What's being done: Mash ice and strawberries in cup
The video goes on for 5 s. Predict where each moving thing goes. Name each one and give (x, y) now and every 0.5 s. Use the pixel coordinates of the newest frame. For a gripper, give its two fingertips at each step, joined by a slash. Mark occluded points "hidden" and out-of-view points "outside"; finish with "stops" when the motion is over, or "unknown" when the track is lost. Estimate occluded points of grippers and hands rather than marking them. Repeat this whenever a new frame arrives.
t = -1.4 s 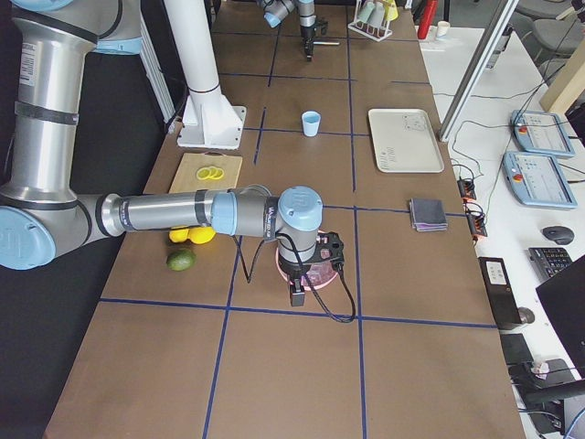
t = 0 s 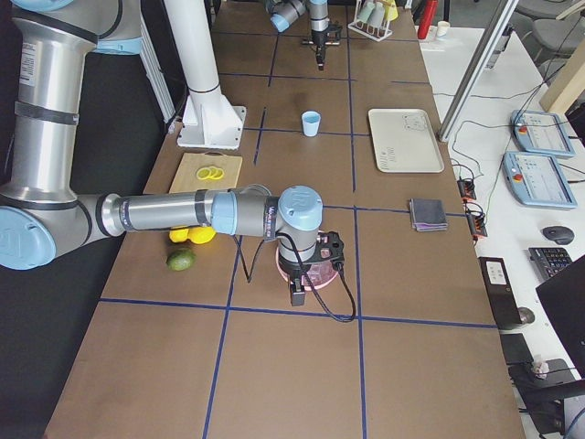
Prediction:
small red strawberry: (321, 68) (316, 81) (312, 95) (307, 108) hidden hidden hidden hidden hidden hidden hidden
robot's left gripper: (322, 72)/(321, 75) (312, 86)/(312, 89) (308, 103)/(308, 107) (308, 106)/(308, 111) (311, 98)/(311, 110) (320, 73)/(318, 85) (335, 27)/(330, 36) outside/(328, 7) (331, 3)/(327, 11) (333, 21)/(331, 29) (329, 37)/(328, 44)

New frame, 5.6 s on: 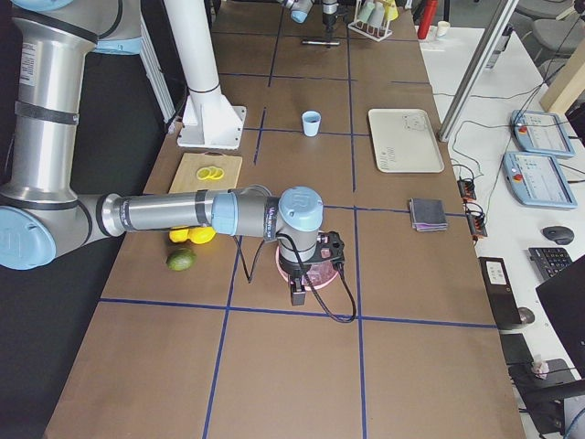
metal muddler with black tip: (321, 42) (321, 43) (325, 44) (330, 47) (337, 52) (344, 58) (335, 66) (326, 75) (321, 85) (317, 95) (316, 100)
robot's left gripper: (330, 41)/(329, 49) (330, 44)/(329, 49) (332, 46)/(331, 49) (345, 47)/(343, 49) (359, 44)/(355, 46) (355, 57)/(351, 58) (344, 75)/(339, 76) (333, 69)/(326, 70) (330, 80)/(324, 80) (322, 89)/(316, 89) (322, 94)/(316, 94)

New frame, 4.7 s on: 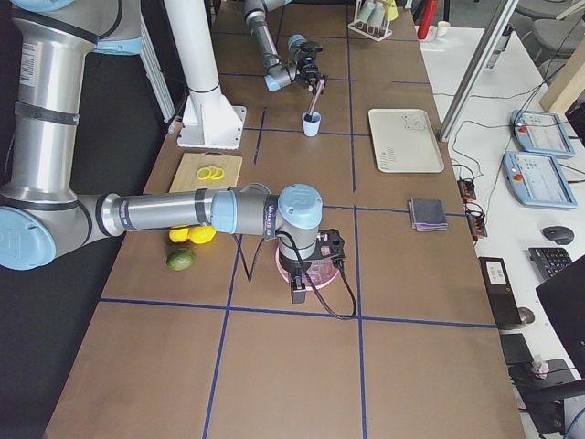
metal muddler with black tip: (315, 100) (316, 100) (318, 97) (322, 84) (326, 75) (327, 69) (329, 64) (327, 55) (325, 46) (323, 38) (319, 40)
robot's left gripper: (322, 92)/(316, 92) (323, 94)/(316, 94) (326, 90)/(320, 91) (334, 77)/(327, 78) (336, 67)/(329, 68) (335, 70)/(329, 73) (342, 63)/(337, 66) (345, 43)/(343, 46) (335, 32)/(335, 36) (333, 40)/(332, 43) (328, 41)/(327, 44)

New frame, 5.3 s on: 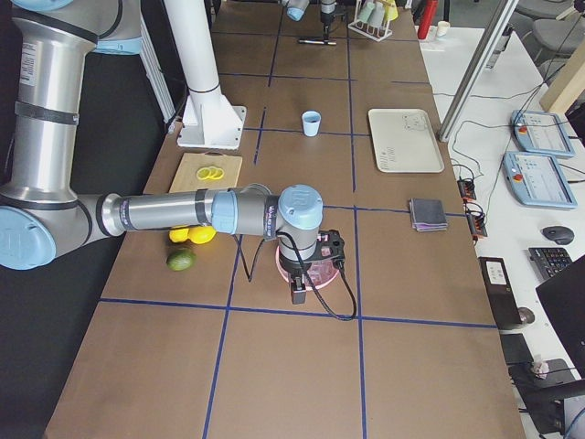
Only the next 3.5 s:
robot's left gripper: (327, 41)/(326, 45) (328, 36)/(326, 45) (335, 11)/(332, 20) outside outside stops

